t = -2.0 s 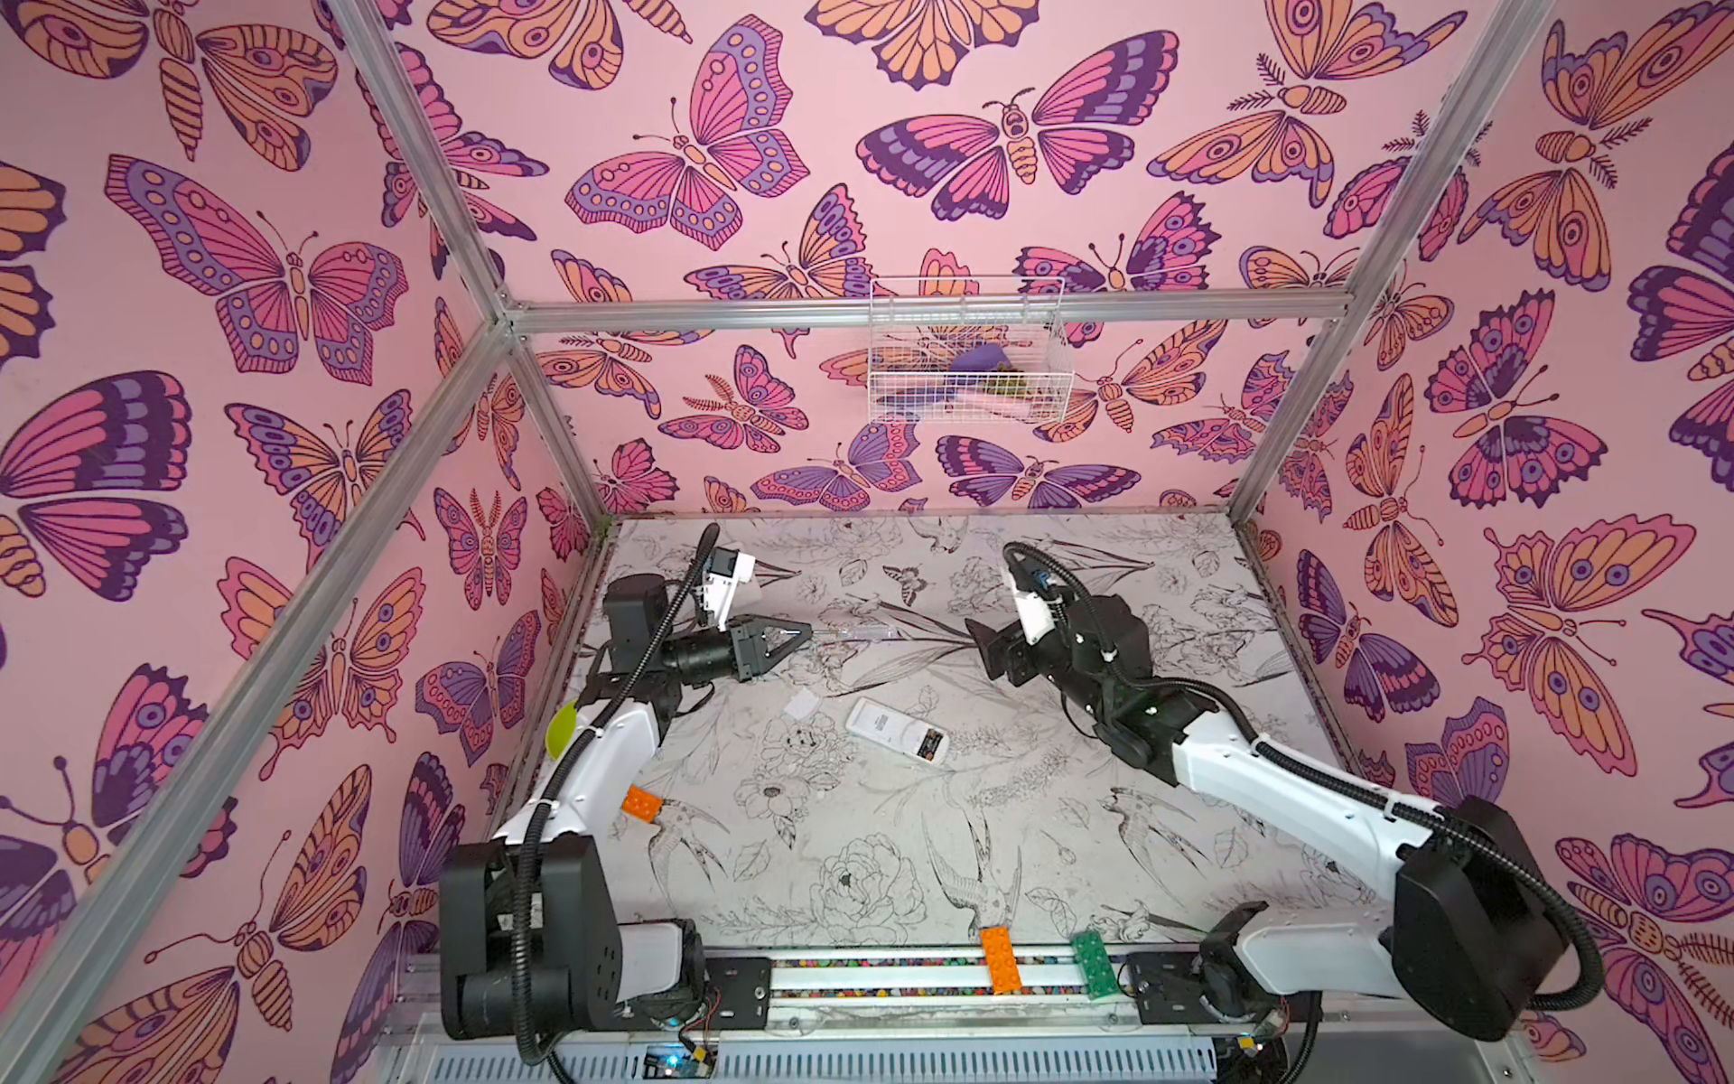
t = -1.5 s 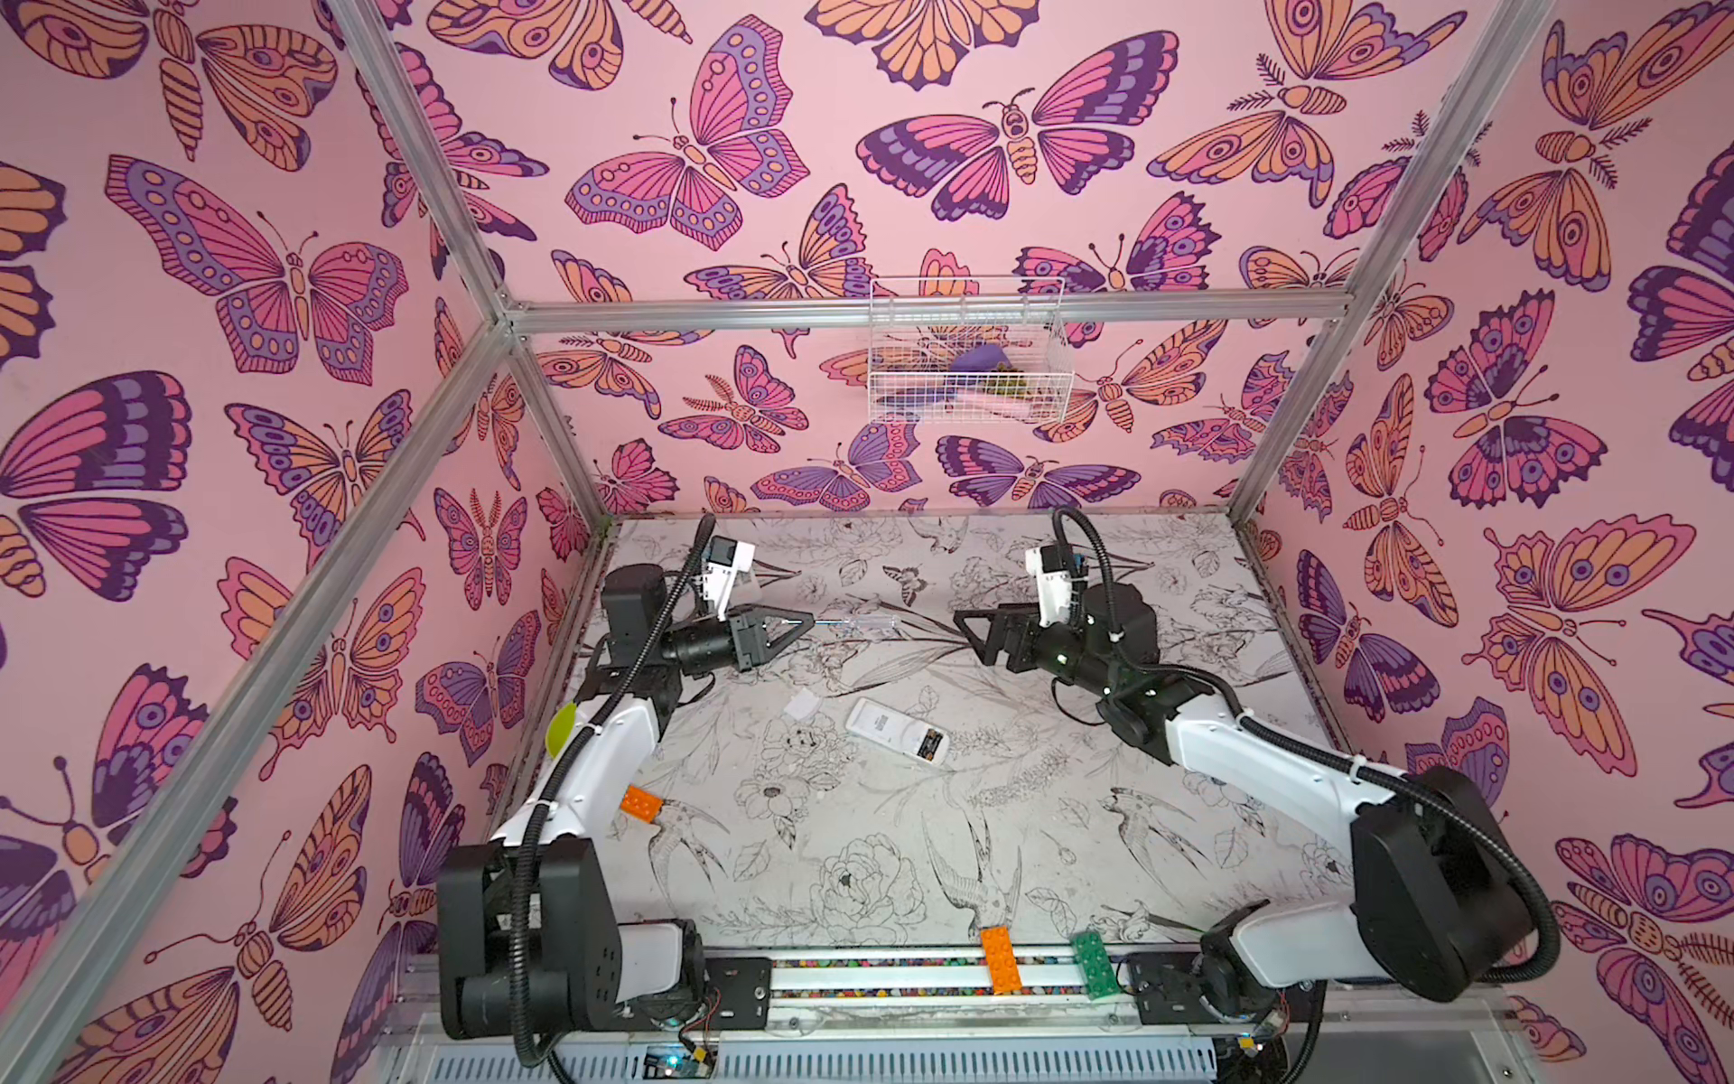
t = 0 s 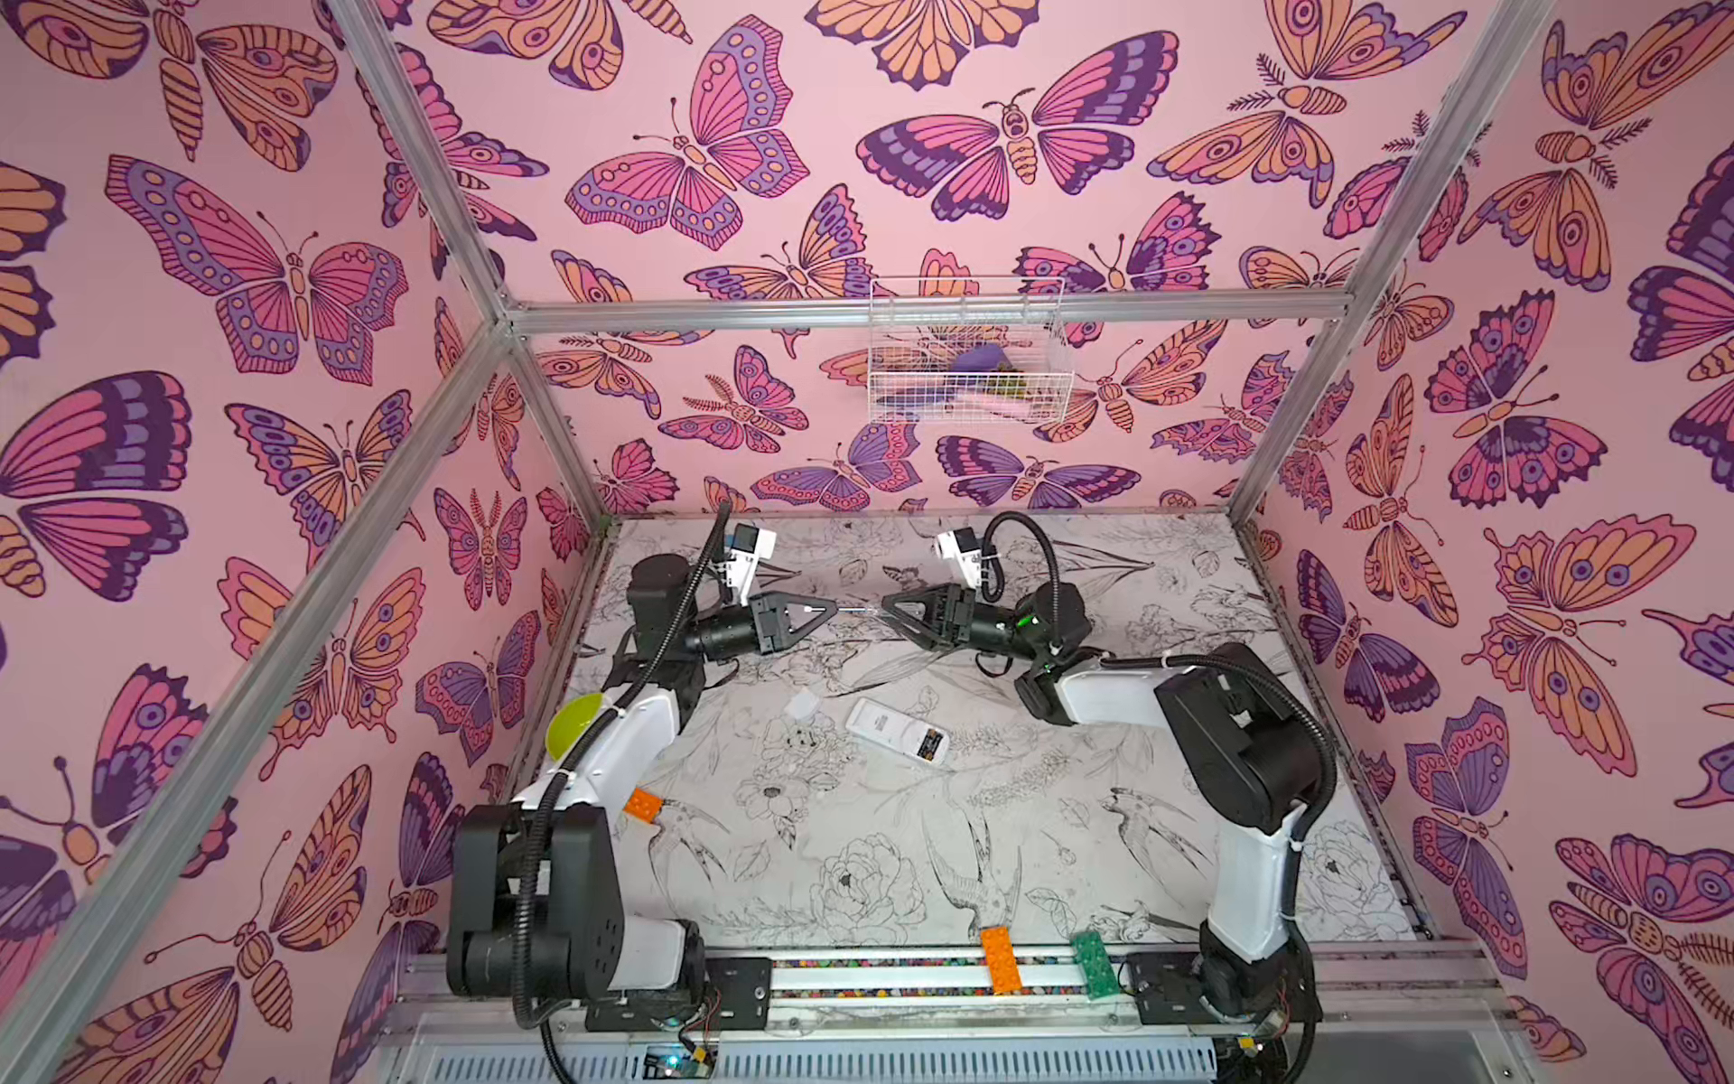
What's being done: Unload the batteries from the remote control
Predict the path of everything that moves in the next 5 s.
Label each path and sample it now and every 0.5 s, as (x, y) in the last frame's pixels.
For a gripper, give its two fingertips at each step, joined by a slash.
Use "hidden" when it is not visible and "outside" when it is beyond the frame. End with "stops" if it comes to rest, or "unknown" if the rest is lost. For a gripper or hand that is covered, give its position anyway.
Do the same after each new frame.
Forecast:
white remote control: (897, 732) (897, 732) (897, 732) (897, 732) (897, 732) (897, 732) (897, 732) (897, 732) (897, 732) (892, 739) (869, 774)
clear-handled screwdriver: (872, 607) (872, 610) (872, 610) (872, 610) (875, 621) (976, 638) (1026, 677) (1031, 715) (1030, 726) (1027, 728) (988, 738)
small black battery: (929, 743) (929, 743) (929, 743) (929, 743) (929, 743) (929, 743) (929, 743) (929, 743) (929, 743) (925, 751) (903, 784)
robot's left gripper: (834, 607)/(834, 607) (835, 606)/(836, 606) (836, 609)/(837, 609) (838, 611)/(838, 611) (837, 614)/(841, 614) (821, 600)/(840, 611) (866, 619)/(881, 666) (899, 690)/(883, 752) (903, 703)/(886, 756) (903, 723)/(890, 755) (872, 757)/(860, 792)
robot's right gripper: (882, 605)/(877, 613) (876, 614)/(872, 619) (874, 618)/(870, 623) (874, 612)/(871, 616) (879, 622)/(878, 624) (989, 644)/(988, 646) (1039, 675)/(1041, 676) (1043, 718)/(1047, 718) (1041, 728)/(1046, 727) (1041, 727)/(1046, 726) (1001, 728)/(1006, 725)

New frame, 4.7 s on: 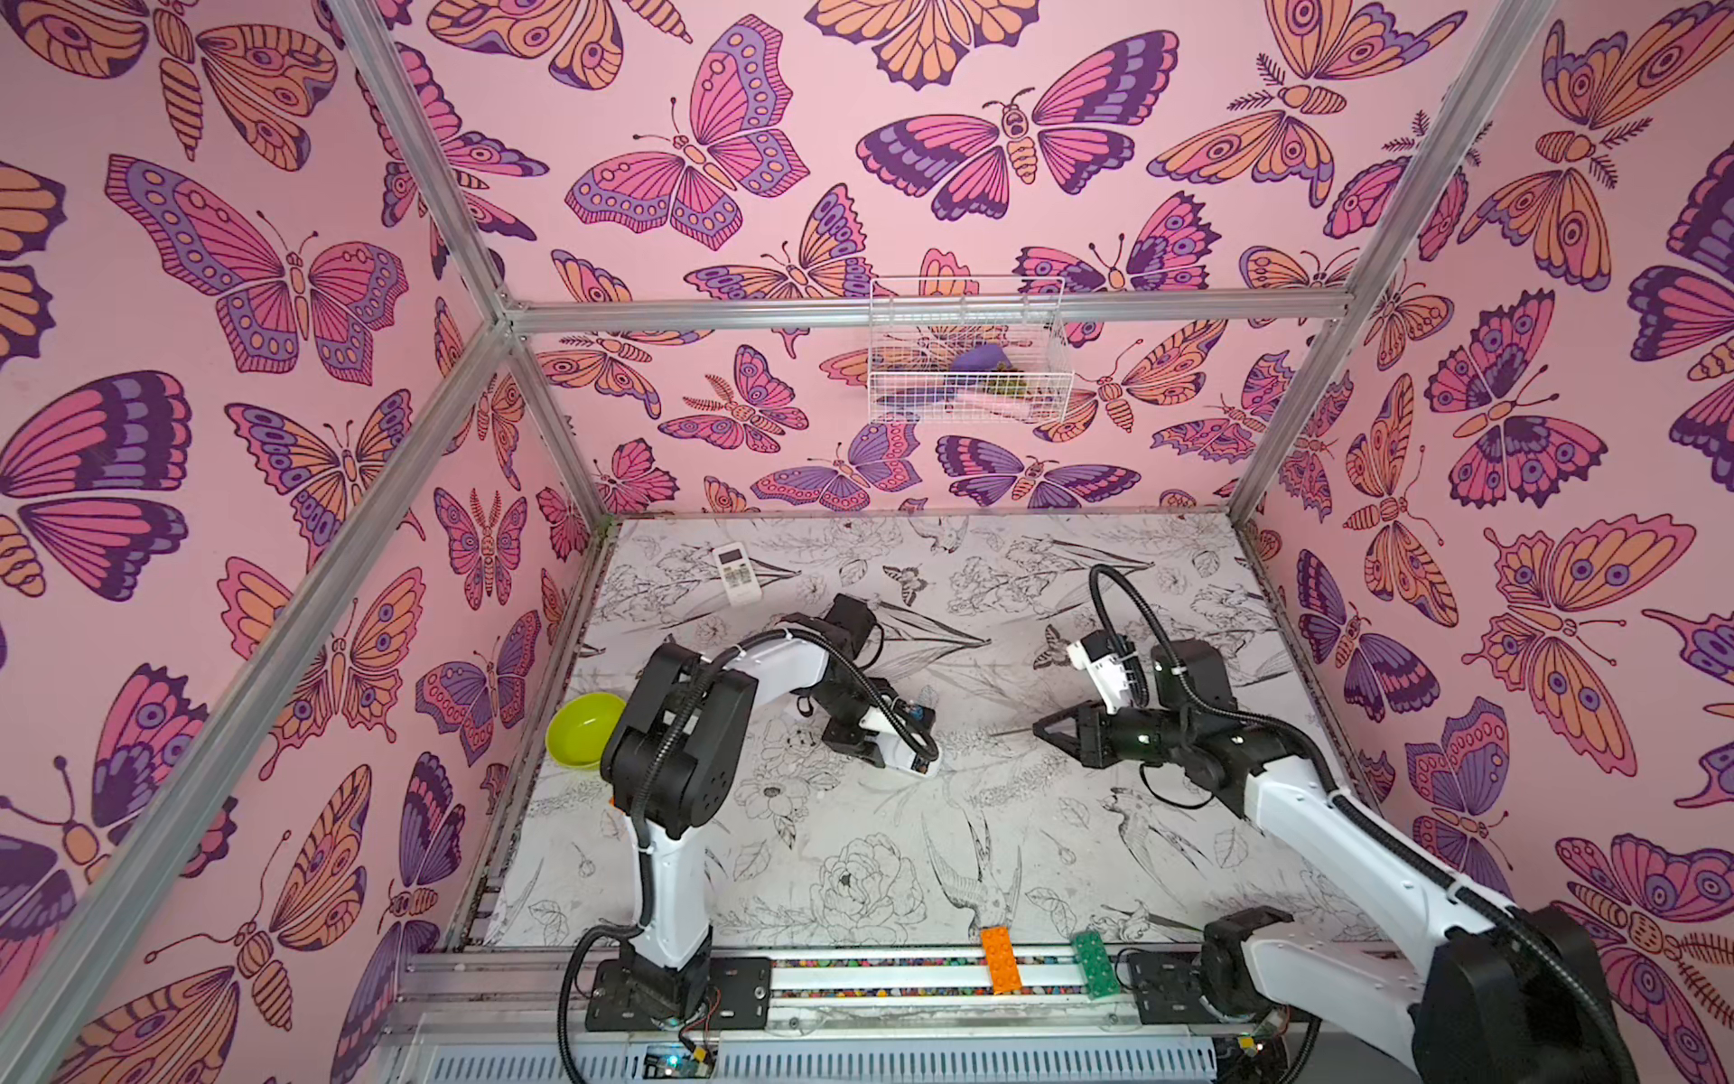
white remote control: (889, 745) (859, 789) stops
clear-handled screwdriver: (1024, 729) (970, 743) (932, 762) (929, 767) (927, 767) (927, 767) (927, 767) (926, 763) (924, 773) stops
small black battery: (921, 759) (894, 797) stops
robot's left gripper: (897, 732)/(883, 764) (864, 769)/(854, 806) stops
robot's right gripper: (1034, 728)/(1040, 727) (979, 739)/(983, 735) (940, 761)/(943, 755) (936, 766)/(940, 760) (933, 766)/(937, 758) (935, 766)/(939, 759) (934, 769)/(938, 762) (930, 760)/(933, 752) (930, 773)/(933, 765) stops

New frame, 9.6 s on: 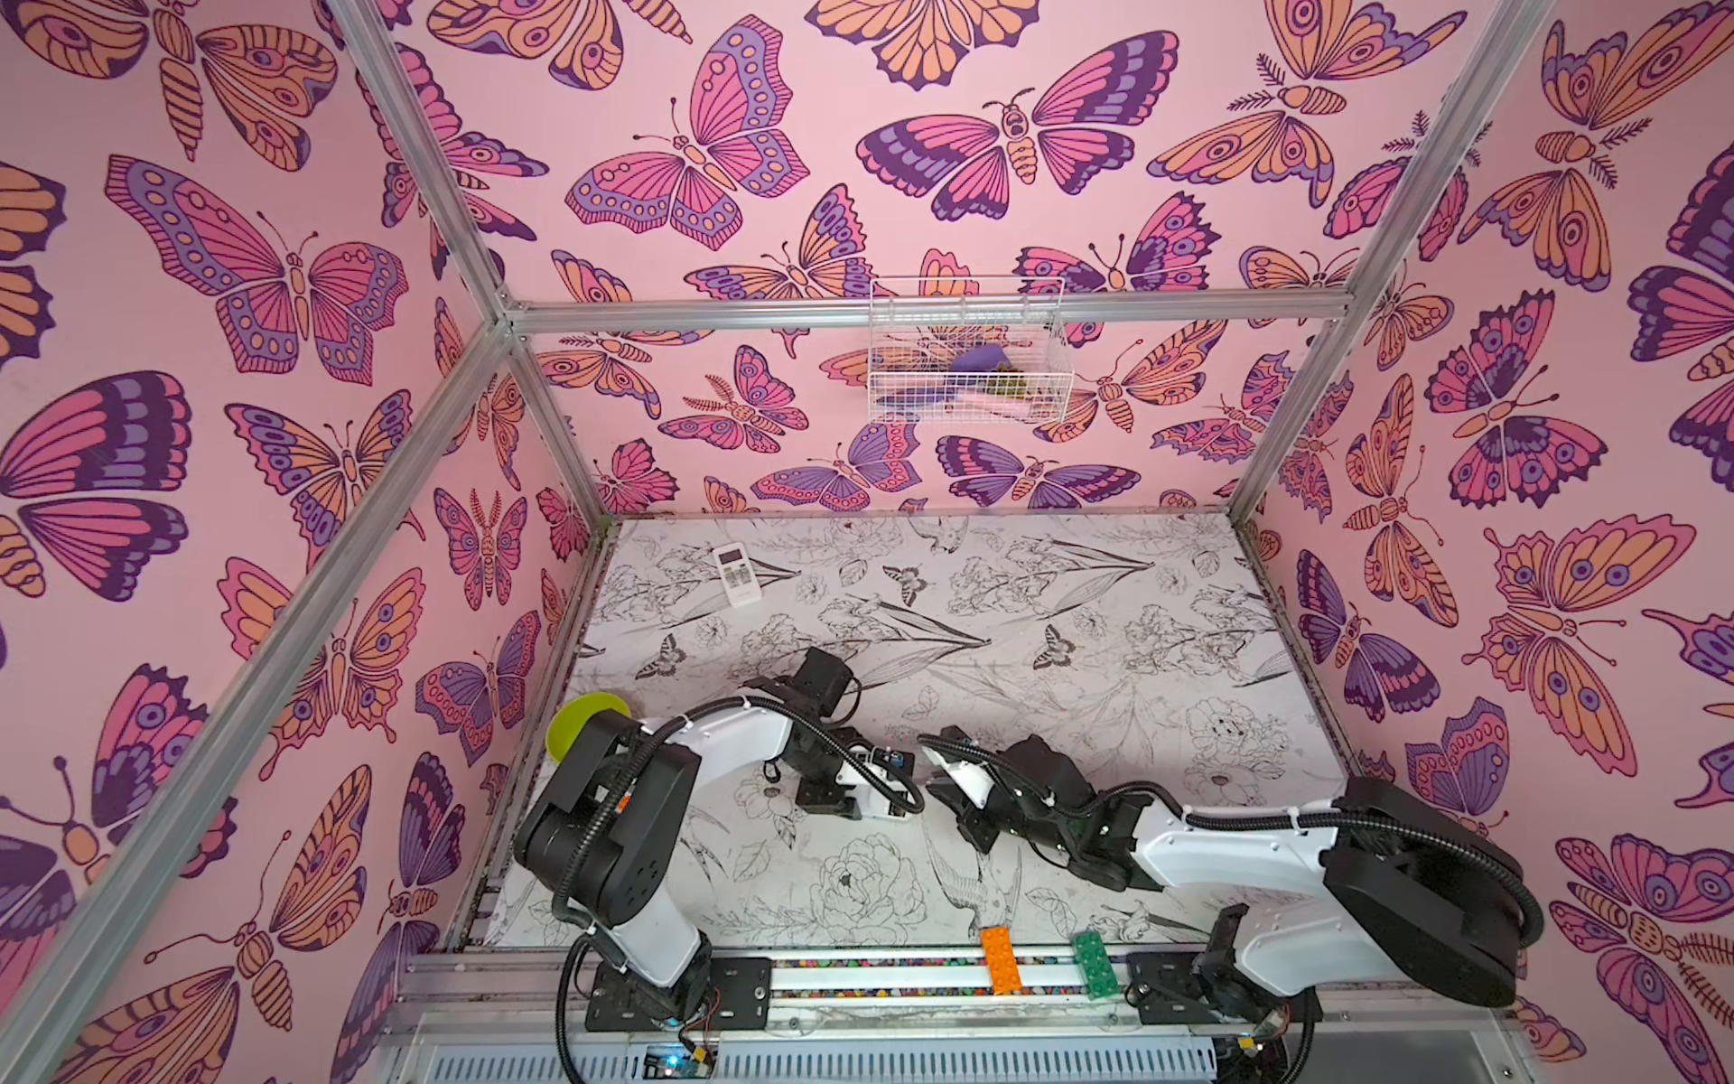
clear-handled screwdriver: (921, 786) (918, 780) (921, 771) (922, 766) (927, 760) stops
robot's left gripper: (864, 779)/(857, 817) (864, 779)/(857, 817) (864, 779)/(857, 817) (864, 778)/(858, 817) (867, 775)/(859, 820) (881, 749)/(871, 811) (889, 740)/(881, 788) (895, 742)/(884, 781) (896, 754)/(886, 784) (904, 770)/(896, 791) (901, 781)/(899, 787)
robot's right gripper: (929, 786)/(935, 777) (921, 780)/(927, 772) (926, 767)/(932, 761) stops

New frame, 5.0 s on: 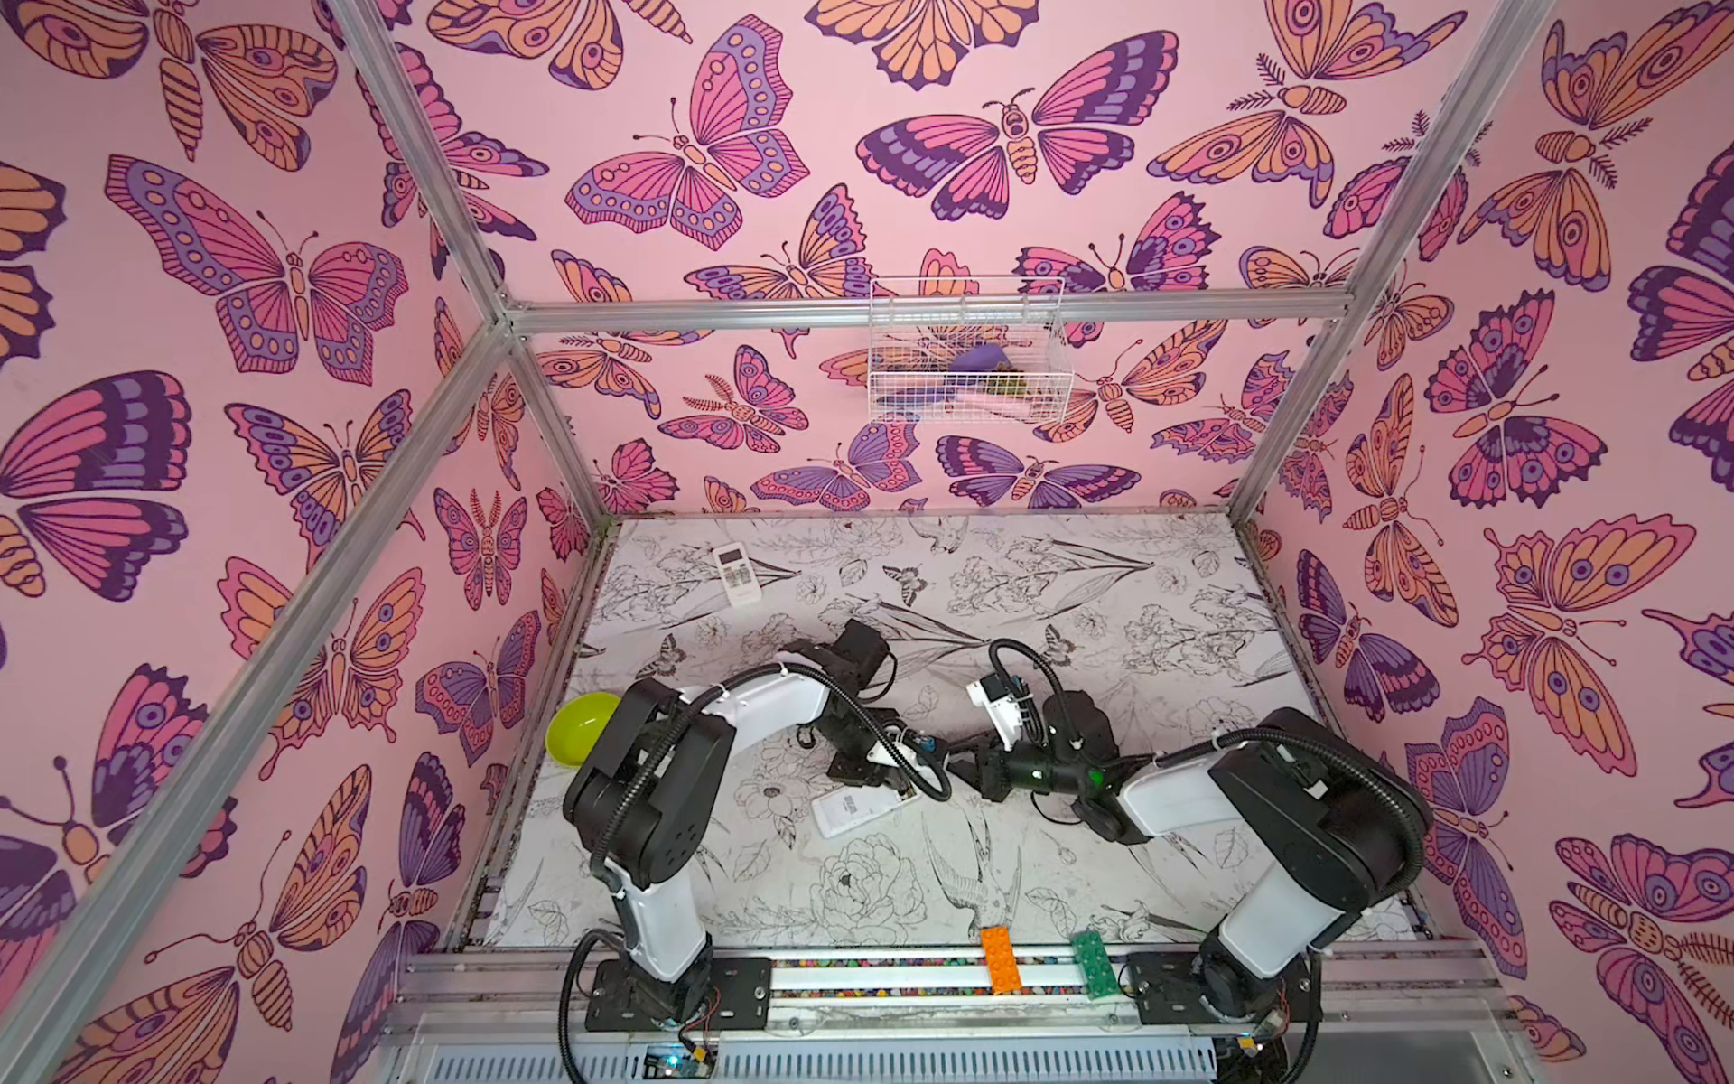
clear-handled screwdriver: (937, 759) (954, 729) (963, 729) (965, 731) (967, 740) (966, 736) (965, 724) (970, 718) (979, 765) (953, 789) (934, 776)
small black battery: (902, 783) hidden hidden hidden hidden hidden hidden hidden hidden (848, 718) (848, 718)
robot's left gripper: (901, 781)/(899, 787) (909, 739)/(908, 746) (870, 710)/(873, 715) (860, 696)/(864, 701) (846, 692)/(849, 697) (847, 712)/(852, 725) (846, 677)/(863, 719) (857, 667)/(880, 724) (837, 654)/(869, 713) (818, 647)/(854, 702) (802, 641)/(842, 693)
robot's right gripper: (936, 759)/(939, 755) (957, 728)/(961, 725) (971, 724)/(976, 721) (973, 727)/(978, 724) (977, 735)/(982, 732) (978, 737)/(984, 733) (973, 717)/(978, 714) (977, 707)/(981, 705) (983, 770)/(988, 767) (959, 781)/(965, 779) (941, 768)/(946, 766)

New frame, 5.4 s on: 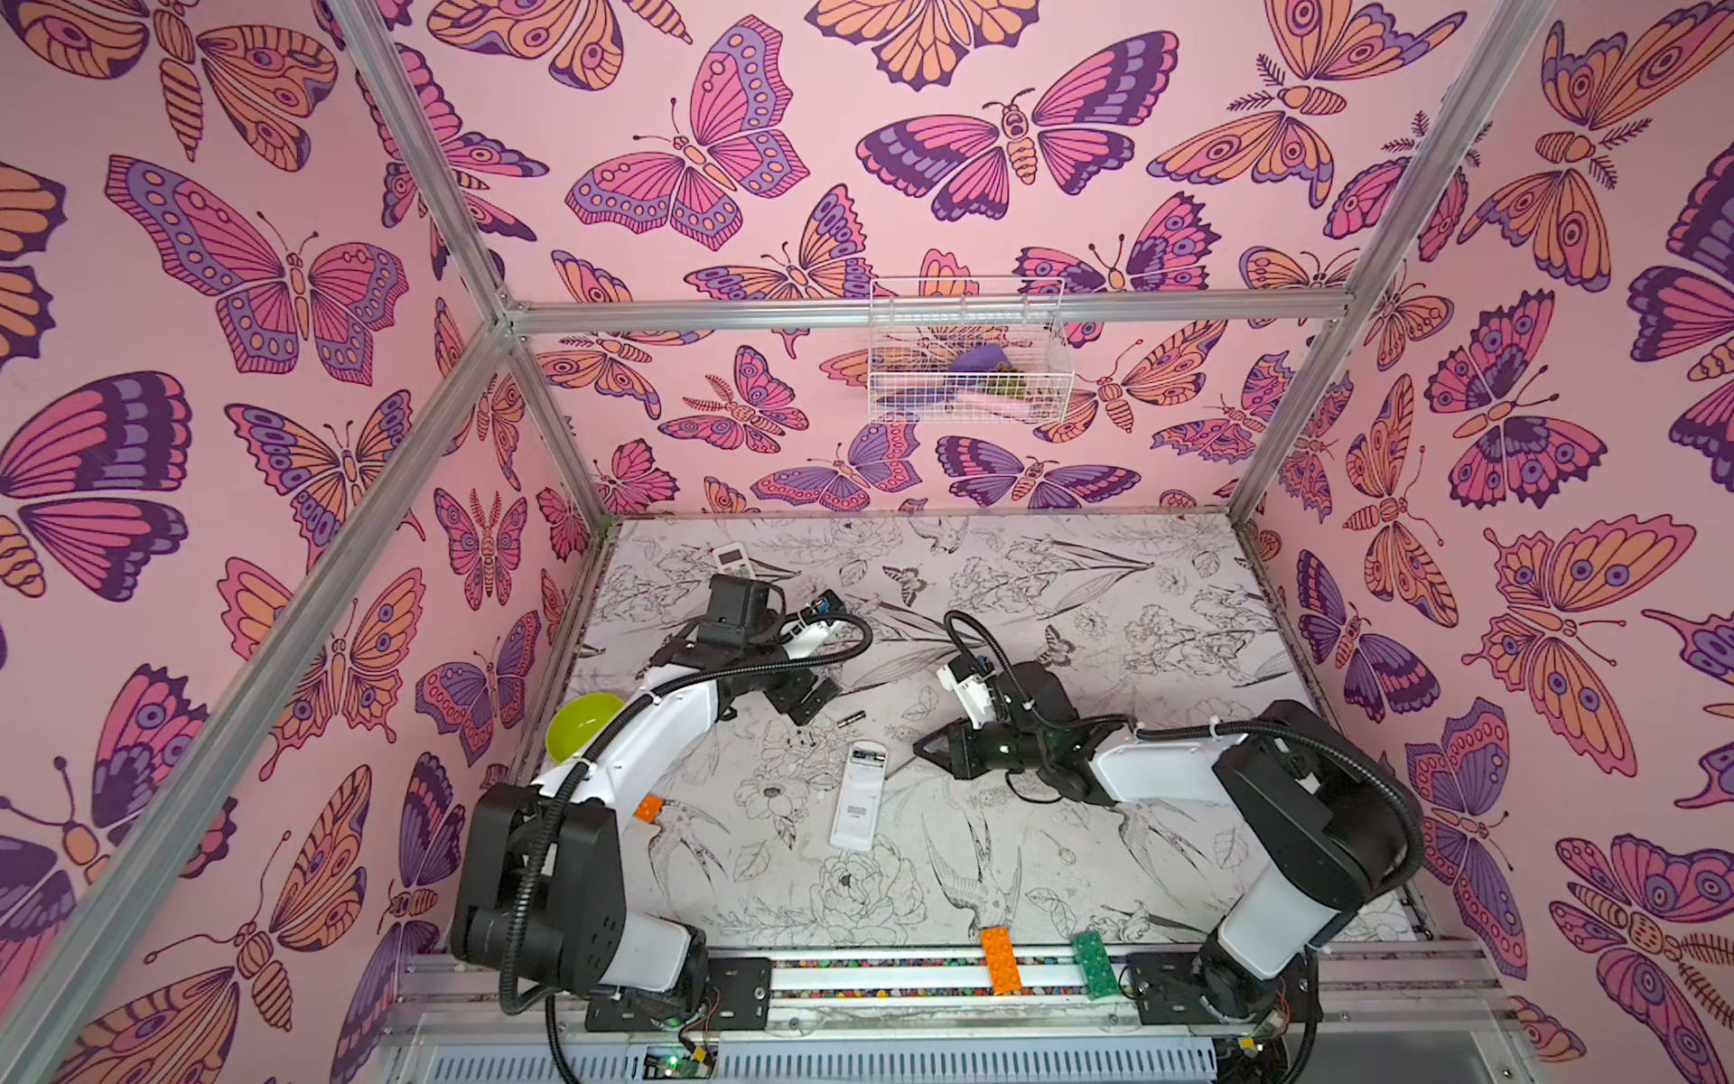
white remote control: (859, 797) (855, 798) (852, 799) (848, 799) (848, 799) (848, 799) (902, 769) (961, 768) stops
clear-handled screwdriver: (910, 756) (919, 752) (928, 749) (937, 745) (964, 751) (982, 753) (1004, 743) (1017, 740) (1012, 746) (1000, 748) (986, 750)
robot's left gripper: (797, 640)/(838, 691) (793, 639)/(834, 690) (807, 676)/(819, 741) (821, 730)/(803, 796) (825, 754)/(803, 807) (827, 770)/(808, 808) (864, 752)/(849, 788) (941, 748)/(936, 784) (944, 738)/(942, 792) (940, 745)/(934, 792) (941, 752)/(935, 791)
robot's right gripper: (915, 749)/(920, 747) (876, 737)/(881, 736) (882, 736)/(887, 734) (944, 736)/(950, 734) (969, 741)/(975, 740) (989, 742)/(995, 740) (1012, 732)/(1017, 731) (1025, 732)/(1030, 733) (1021, 738)/(1026, 740) (1006, 738)/(1010, 740) (979, 739)/(984, 741)

